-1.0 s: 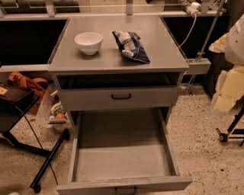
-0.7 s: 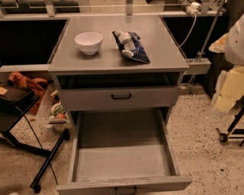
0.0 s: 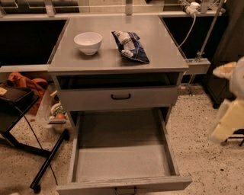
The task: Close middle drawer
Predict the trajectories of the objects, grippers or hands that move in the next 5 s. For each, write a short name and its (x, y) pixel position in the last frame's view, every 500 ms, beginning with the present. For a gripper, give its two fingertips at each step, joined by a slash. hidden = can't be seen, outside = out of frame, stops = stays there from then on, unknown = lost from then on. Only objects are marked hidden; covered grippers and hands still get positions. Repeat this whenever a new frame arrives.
grey drawer with black handle: (123, 151) (123, 151) (123, 151) (123, 151) (123, 151) (123, 151) (123, 151) (123, 151) (123, 151) (123, 150) (123, 146)
robot gripper: (213, 72)/(211, 139) (200, 116)/(194, 157) (186, 152)/(185, 161) (186, 154)/(186, 158) (186, 160)/(185, 165) (183, 172)/(181, 178) (175, 192)/(173, 193) (172, 193)/(171, 193) (162, 193)/(160, 193) (152, 189)/(151, 193) (148, 181)/(146, 187)

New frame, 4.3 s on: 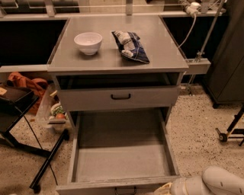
grey drawer with black handle: (123, 151) (123, 147) (122, 143) (122, 138) (121, 129) (120, 123) (120, 123) (120, 123) (120, 121) (120, 118) (120, 116)
robot gripper: (154, 192)/(152, 193) (149, 183)/(147, 189) (145, 175)/(143, 183) (141, 163)/(138, 181) (140, 151)/(135, 182) (141, 145)/(134, 180) (142, 142)/(135, 168) (145, 137)/(142, 147) (149, 131)/(145, 139) (155, 125)/(146, 140) (160, 121)/(147, 144)

